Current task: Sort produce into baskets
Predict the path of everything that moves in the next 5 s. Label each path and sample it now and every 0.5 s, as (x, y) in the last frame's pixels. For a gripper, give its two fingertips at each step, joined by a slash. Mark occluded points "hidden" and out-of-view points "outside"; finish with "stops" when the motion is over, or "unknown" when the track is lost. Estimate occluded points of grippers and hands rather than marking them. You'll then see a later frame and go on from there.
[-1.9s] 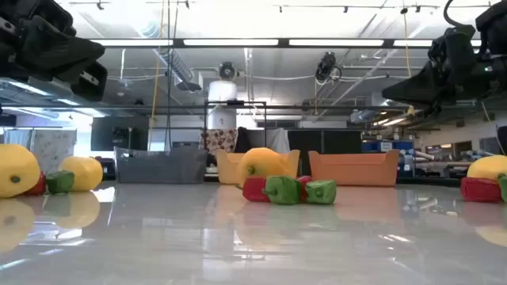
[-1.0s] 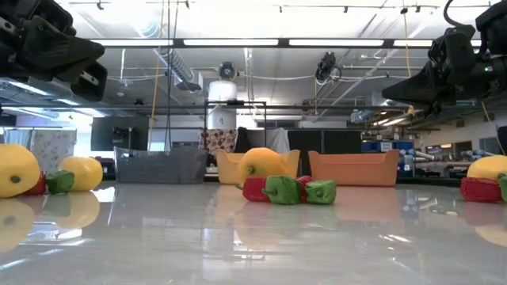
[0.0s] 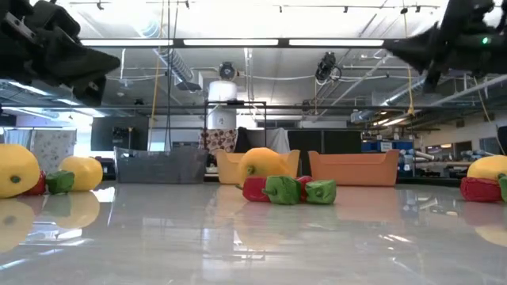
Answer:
yellow lemon: (81, 173) (81, 173) (81, 173) (81, 173) (81, 173) (81, 173) (79, 173) (68, 173) (60, 173) (64, 173) (112, 148)
green pepper: (59, 182) (59, 182) (59, 182) (59, 182) (60, 181) (72, 181) (96, 185) stops
robot's left gripper: (119, 66)/(118, 65) (128, 98)/(120, 87) (133, 85)/(118, 74) (110, 128)/(94, 121) (102, 161)/(78, 161) (93, 183)/(69, 191) (97, 183)/(73, 191) (94, 178)/(81, 181) (91, 171)/(73, 175) (70, 175)/(47, 183) (115, 147)/(111, 149)
robot's right gripper: (387, 42)/(387, 44) (380, 56)/(379, 59) (367, 60)/(362, 78) (325, 46)/(323, 64) (313, 86)/(314, 100) (313, 85)/(313, 99) (312, 84)/(312, 96) (312, 83)/(312, 95) (312, 83)/(312, 95) (314, 78)/(313, 93) (313, 75)/(313, 93)

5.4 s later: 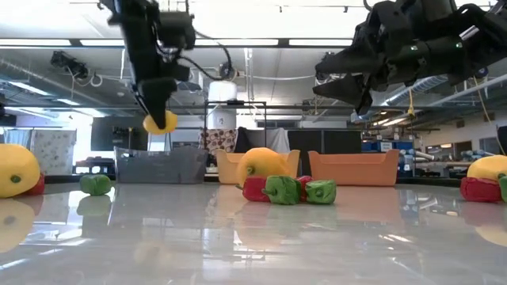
yellow lemon: (160, 123) (165, 151) (172, 172) stops
orange fruit: hidden hidden hidden hidden hidden hidden hidden hidden hidden (88, 133) (159, 135)
yellow lemon: (11, 170) (11, 170) (11, 170) (11, 170) (11, 170) (12, 170) (17, 171) (22, 172) stops
red pepper: (31, 183) (31, 183) (31, 183) (31, 183) (31, 183) (32, 183) (38, 183) (44, 183) stops
robot's left gripper: (157, 127)/(162, 130) (158, 154)/(165, 160) (160, 159)/(172, 165) (159, 140)/(168, 145) (141, 120)/(140, 120) (63, 111)/(19, 99) (18, 146)/outside (5, 166)/outside (14, 161)/outside (104, 126)/(90, 132) (162, 128)/(166, 135)
robot's right gripper: (316, 69)/(314, 90) (314, 75)/(314, 92) (314, 77)/(314, 94) (316, 80)/(317, 97) (321, 80)/(321, 98) (321, 78)/(321, 97) (322, 77)/(322, 97) (324, 76)/(323, 96) stops

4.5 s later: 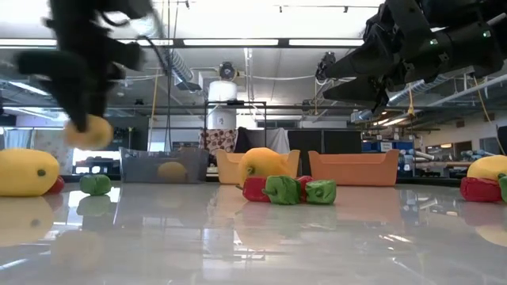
orange fruit: (88, 133) (159, 135) (158, 142) (153, 153) (147, 164) (144, 169) stops
yellow lemon: (25, 173) (25, 173) (25, 173) (25, 173) (25, 173) (24, 173) (22, 173) (20, 173) (31, 173) (94, 137) (159, 130)
robot's left gripper: (104, 126)/(90, 132) (162, 128)/(166, 135) (158, 135)/(167, 142) (154, 139)/(163, 147) (164, 128)/(169, 136) (107, 135)/(91, 128) (77, 123)/(22, 104) (56, 159)/outside (33, 181)/outside (90, 155)/(71, 148) (159, 136)/(163, 136)
robot's right gripper: (325, 74)/(324, 95) (326, 73)/(325, 95) (327, 77)/(326, 98) (327, 78)/(326, 98) (329, 91)/(329, 108) (333, 87)/(331, 105) (331, 82)/(330, 101) (332, 81)/(330, 101) stops

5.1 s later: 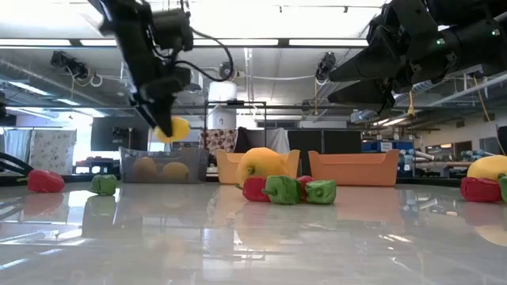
yellow lemon: (172, 130) (168, 140) (164, 156) (164, 168) stops
orange fruit: (264, 170) (264, 170) (264, 170) (264, 170) (264, 170) (264, 170) (264, 170) (256, 171) (247, 171) (246, 171) (229, 141)
robot's left gripper: (164, 136)/(171, 137) (159, 140)/(170, 142) (153, 145)/(169, 148) (189, 144)/(199, 138) (219, 120)/(233, 103) (236, 137)/(255, 116) (239, 156)/(263, 135) (243, 163)/(268, 143) (234, 177)/(257, 164) (233, 193)/(249, 189) (223, 147)/(233, 145)
robot's right gripper: (330, 78)/(329, 99) (327, 81)/(329, 100) (328, 81)/(329, 100) (327, 82)/(329, 100) (328, 86)/(330, 104) (346, 111)/(341, 126) (321, 145)/(315, 154) (288, 157)/(284, 163) (281, 153)/(279, 159) (281, 155)/(281, 160) (288, 157)/(287, 161)

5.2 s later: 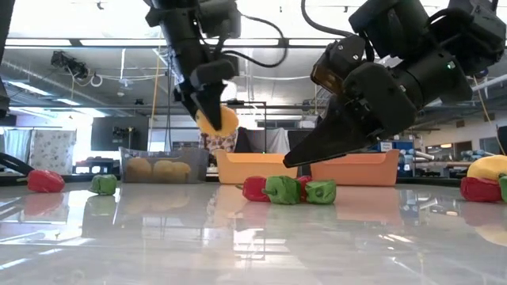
orange fruit: (217, 121) (185, 136) (162, 139) (165, 158) (167, 170) stops
yellow lemon: (493, 176) (493, 176) (493, 176) (493, 176) (493, 176) (493, 176) (492, 176) (487, 176) (456, 164) (397, 134) (347, 102)
red pepper: (482, 189) (482, 189) (482, 189) (482, 189) (482, 189) (482, 189) (480, 189) (474, 189) stops
robot's left gripper: (207, 131)/(216, 130) (174, 144)/(185, 146) (151, 145)/(165, 149) (145, 145)/(162, 151) (176, 141)/(184, 148) (234, 123)/(241, 119) (243, 112)/(248, 109) (242, 112)/(248, 109) (243, 112)/(248, 109) (284, 137)/(294, 131) (310, 120)/(325, 94)
robot's right gripper: (289, 159)/(287, 163) (293, 164)/(291, 168) (289, 164)/(289, 168) (311, 155)/(311, 154) (359, 130)/(358, 131) (453, 146)/(452, 151) outside/(481, 160) outside/(475, 179) (491, 189)/(462, 184) (374, 133)/(366, 133) (338, 113)/(335, 104)

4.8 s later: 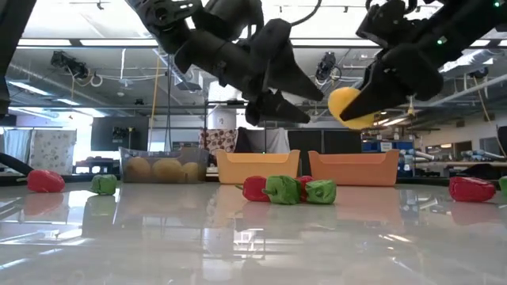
yellow lemon: (353, 108) (340, 95) (331, 84) (322, 87) (267, 106) (189, 133) (164, 155) (160, 159) stops
robot's left gripper: (310, 119)/(323, 97) (324, 97)/(338, 61) (327, 97)/(341, 59) (329, 90)/(335, 67) (263, 121)/(271, 108) (187, 137)/(196, 134) (155, 146)/(173, 148) (155, 118)/(166, 116) (108, 132)/(103, 125) (53, 161)/(41, 163) (57, 164)/(45, 164)
robot's right gripper: (343, 117)/(342, 113) (328, 101)/(326, 93) (319, 91)/(318, 82) (317, 89)/(317, 81) (325, 100)/(334, 98) (335, 111)/(336, 118) (325, 111)/(328, 117) (322, 111)/(326, 117) (320, 108)/(324, 114) (314, 108)/(319, 113) (314, 108)/(319, 114)

